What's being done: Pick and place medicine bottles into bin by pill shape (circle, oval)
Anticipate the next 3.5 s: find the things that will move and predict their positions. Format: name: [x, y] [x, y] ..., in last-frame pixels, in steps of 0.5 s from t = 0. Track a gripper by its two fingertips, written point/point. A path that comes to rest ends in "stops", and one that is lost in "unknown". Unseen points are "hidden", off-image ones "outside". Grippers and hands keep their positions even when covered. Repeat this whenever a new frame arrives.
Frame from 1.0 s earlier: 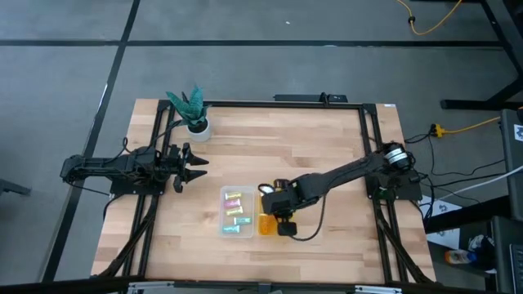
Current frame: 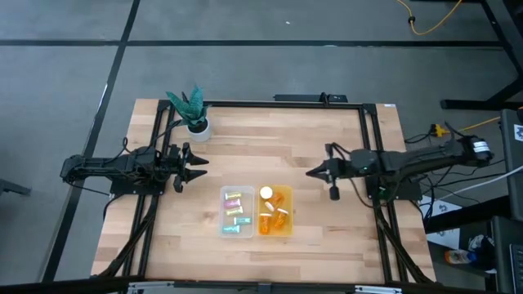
robot's right gripper: [305, 176]/[305, 175] [320, 173]/[320, 173] [326, 168]/[326, 167] stops

